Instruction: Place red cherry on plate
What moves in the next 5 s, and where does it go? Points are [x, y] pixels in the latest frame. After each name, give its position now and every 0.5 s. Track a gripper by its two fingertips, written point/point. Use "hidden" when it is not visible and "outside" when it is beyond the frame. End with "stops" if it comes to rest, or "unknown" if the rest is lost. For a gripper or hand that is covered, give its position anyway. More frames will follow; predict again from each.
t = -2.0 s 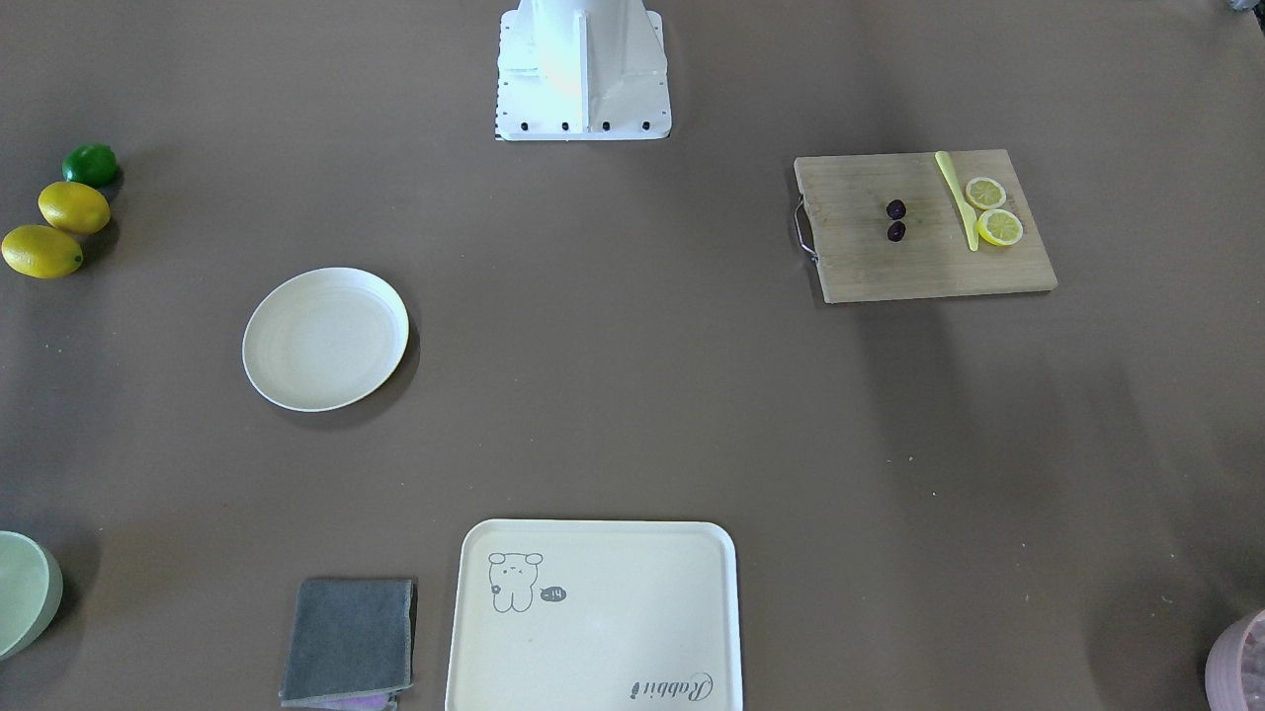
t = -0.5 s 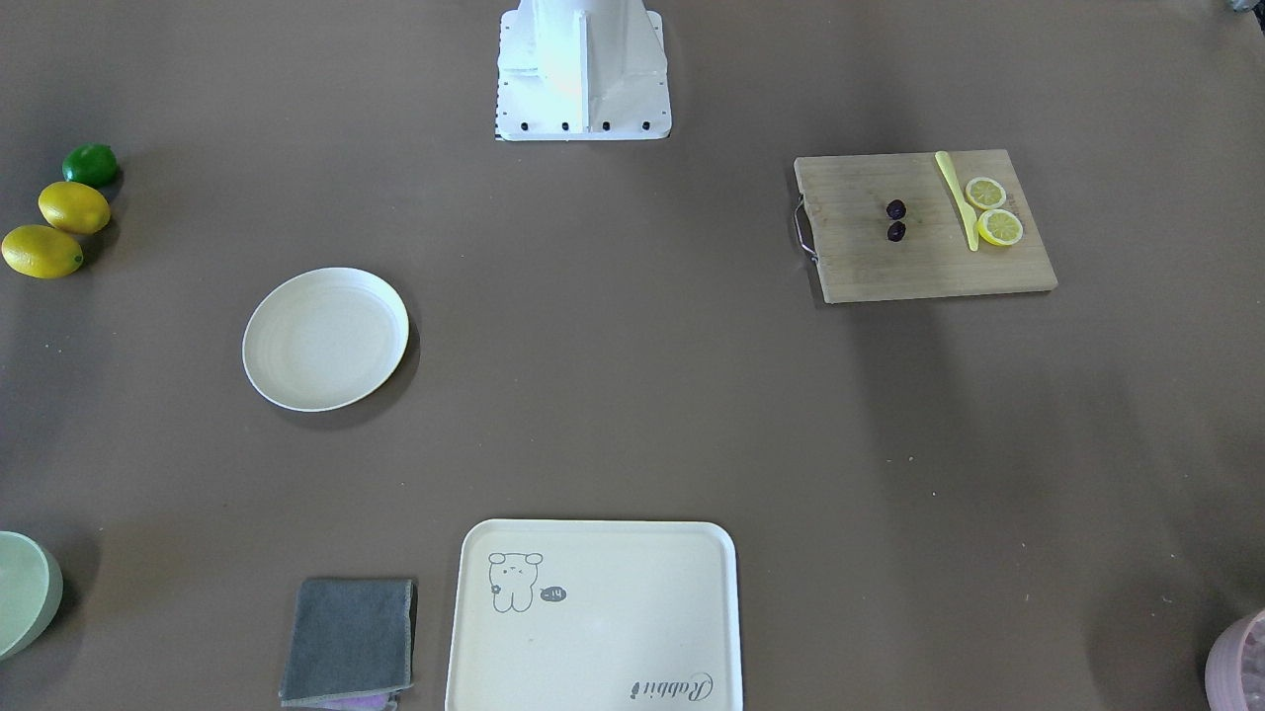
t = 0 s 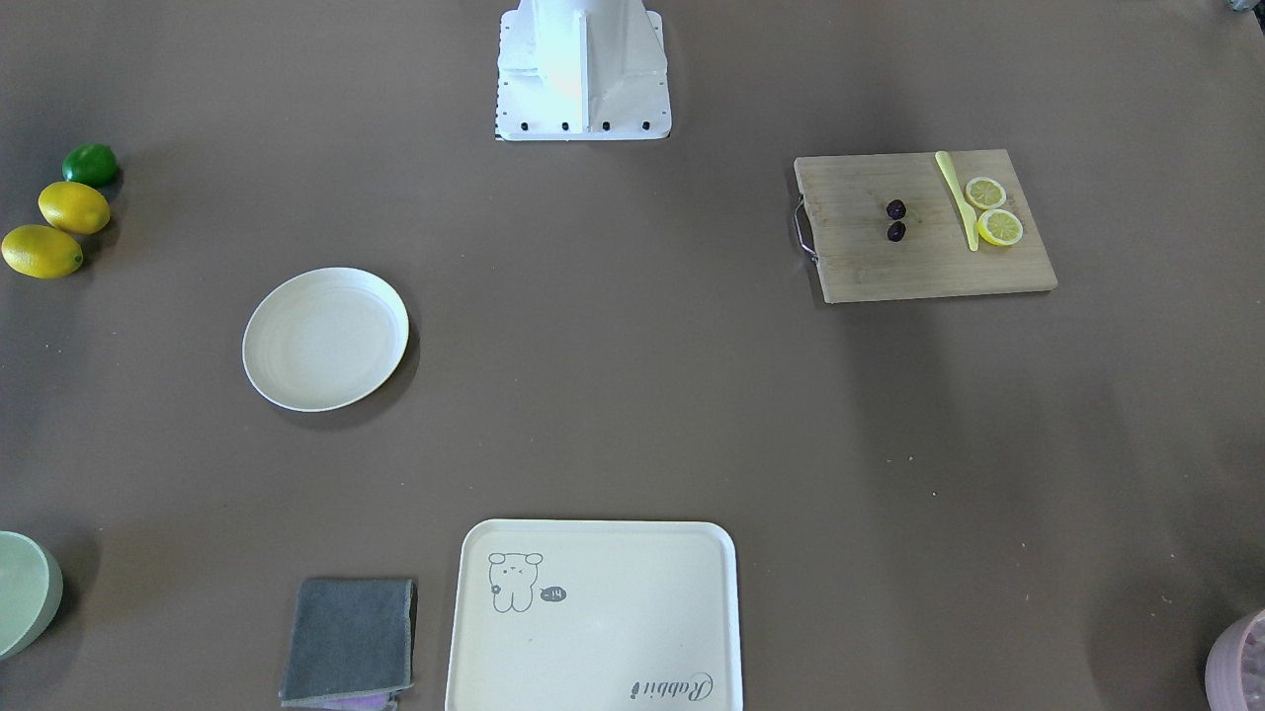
white round plate: [326, 338] [326, 338] [326, 338] [326, 338] [326, 338] [329, 338] [359, 340] [390, 342] [433, 337] [499, 318] [565, 299]
robot's left gripper: outside outside outside outside outside/[1244, 209] outside/[1231, 213] outside/[1231, 213] outside/[1229, 219] [1178, 248]/[1114, 242] [1050, 245]/[990, 241] [962, 233]/[905, 228]
robot's right gripper: outside outside outside [63, 303]/outside [257, 320]/[188, 342] [295, 349]/[238, 367] [282, 361]/[258, 368] [284, 360]/[281, 361] [388, 345]/[385, 345] [482, 320]/[479, 321] [522, 305]/[519, 306]

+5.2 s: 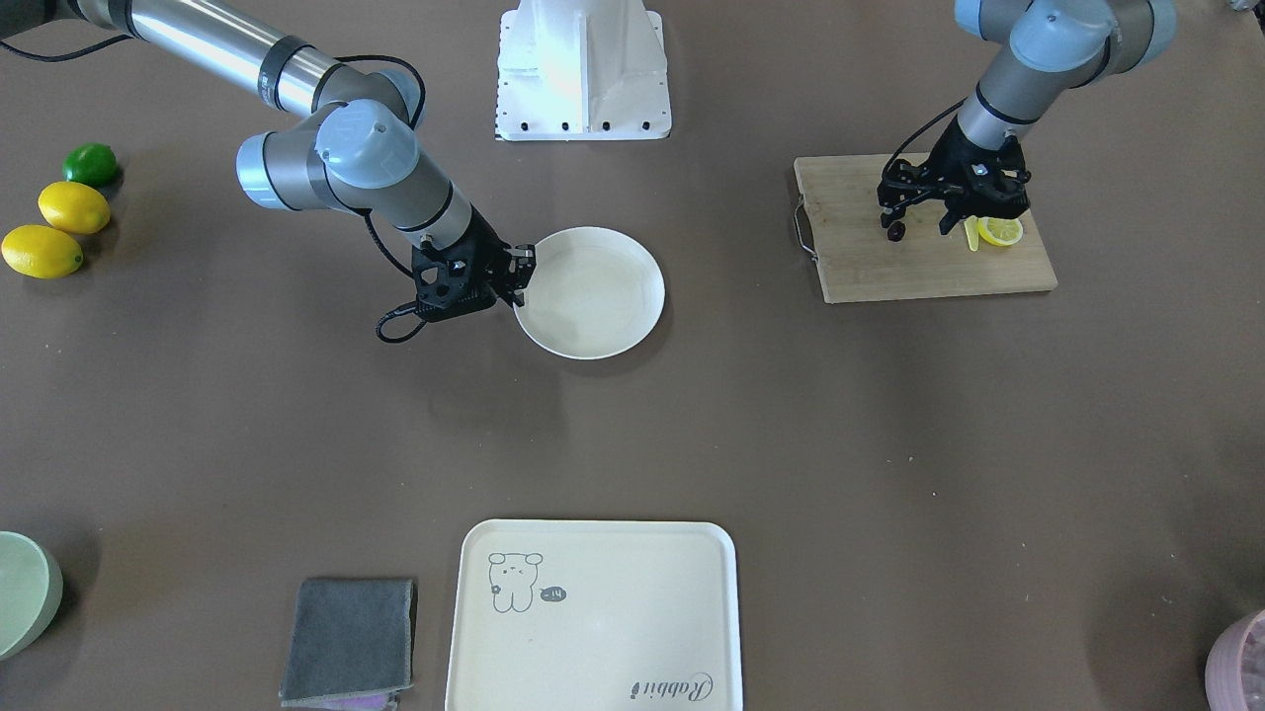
pair of dark red cherries: [895, 219] [895, 219] [889, 219] [878, 219] [802, 233] [700, 253] [599, 273] [600, 278] [600, 284] stops
robot's left gripper: [943, 231]/[888, 225] [919, 232]/[879, 227] [906, 239]/[879, 235] [890, 237]/[882, 236] [792, 245]/[784, 243] [644, 281]/[635, 280] [605, 286]/[591, 285] [673, 289]/[606, 285] [932, 309]/[853, 293] [1246, 305]/[1157, 275] outside/[1257, 219]
robot's right gripper: [527, 303]/[524, 304] [531, 301]/[527, 302] [544, 296]/[517, 304] [531, 285]/[469, 305] [400, 305]/[337, 319] [265, 329]/[199, 342] [210, 332]/[143, 345] [160, 335]/[89, 350] [40, 336]/outside outside outside

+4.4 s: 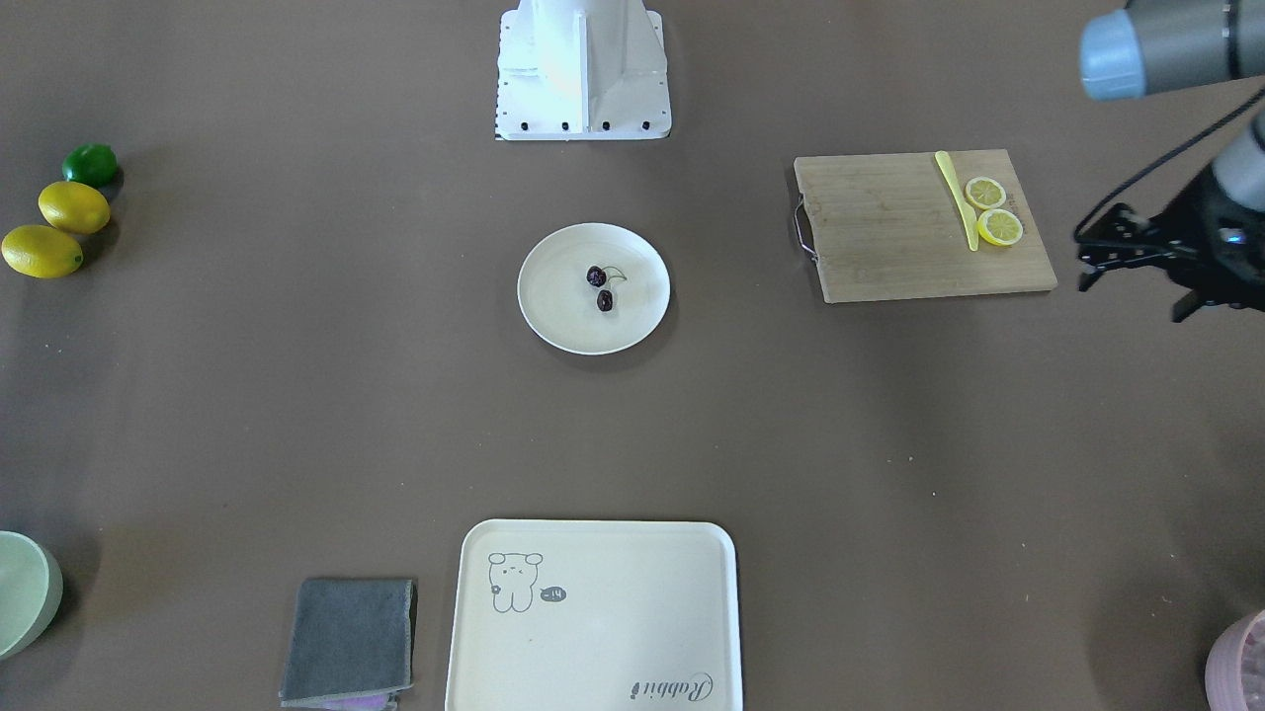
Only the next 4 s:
robot's left gripper: [1170, 316]/[1083, 288] outside/[1251, 230] outside outside stops

